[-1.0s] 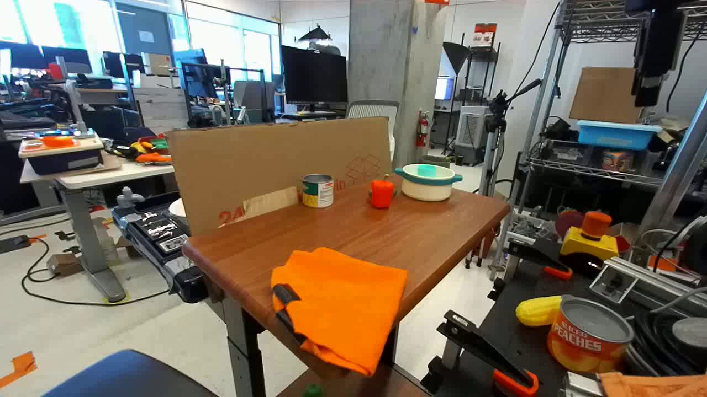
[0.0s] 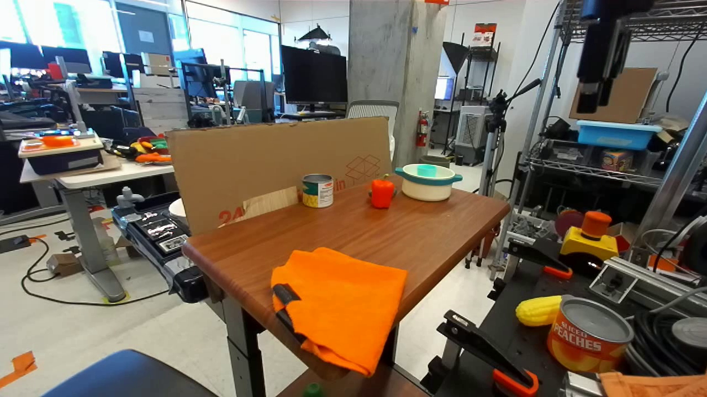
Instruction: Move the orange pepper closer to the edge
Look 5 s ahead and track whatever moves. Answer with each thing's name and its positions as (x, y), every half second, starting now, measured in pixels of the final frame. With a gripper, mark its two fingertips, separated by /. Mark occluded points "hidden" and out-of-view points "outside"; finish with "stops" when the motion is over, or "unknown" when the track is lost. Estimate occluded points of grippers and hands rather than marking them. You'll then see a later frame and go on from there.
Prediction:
orange toy pepper: (381, 193) (381, 193) (381, 193) (381, 193) (381, 193) (381, 193) (381, 193) (379, 191) (418, 178) (436, 191) (452, 208)
gripper: (598, 106)/(587, 113) (500, 107)/(469, 109) (450, 139)/(414, 143) (426, 157)/(391, 164) (421, 171)/(386, 179) (414, 179)/(379, 188) (402, 184)/(371, 194) (392, 189)/(374, 195) (431, 173)/(417, 180) (469, 180)/(459, 190) (467, 202)/(457, 213)

